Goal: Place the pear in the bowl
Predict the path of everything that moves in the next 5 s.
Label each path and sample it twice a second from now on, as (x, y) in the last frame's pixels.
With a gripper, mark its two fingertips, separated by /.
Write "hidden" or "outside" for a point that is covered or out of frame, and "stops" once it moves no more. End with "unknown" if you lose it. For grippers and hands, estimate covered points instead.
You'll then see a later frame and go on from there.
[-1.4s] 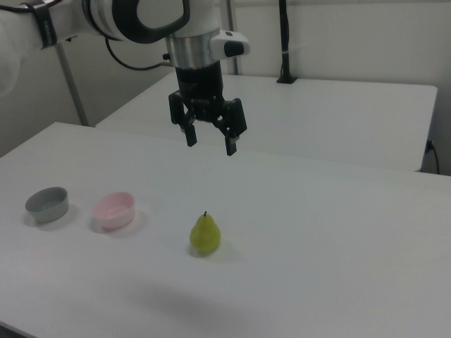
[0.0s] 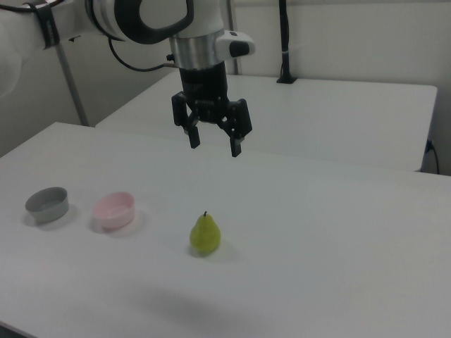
green pear: (205, 234) (205, 234) (205, 234) (205, 234) (205, 234) (205, 234) (205, 234) (205, 234) (205, 234) (197, 224) (175, 197)
gripper: (236, 154)/(198, 147) (235, 154)/(196, 147) (230, 157)/(190, 151) (225, 152)/(185, 147) (195, 150)/(160, 147) (202, 190)/(169, 186) (211, 212)/(179, 210) (217, 233)/(185, 232) (216, 240)/(191, 240) (218, 227)/(192, 227) (211, 198)/(185, 199)

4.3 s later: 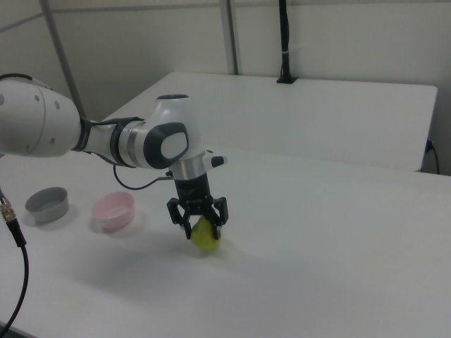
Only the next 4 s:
green pear: (205, 234) (183, 207) (161, 180) (129, 179) (110, 185) (113, 193) (117, 200) stops
gripper: (217, 239)/(192, 239) (215, 203)/(189, 203) (180, 183)/(155, 185) (123, 177)/(99, 179) (119, 195)/(96, 197) (120, 209)/(98, 211) (123, 199)/(94, 202) (126, 178)/(97, 180) (150, 155)/(121, 152)

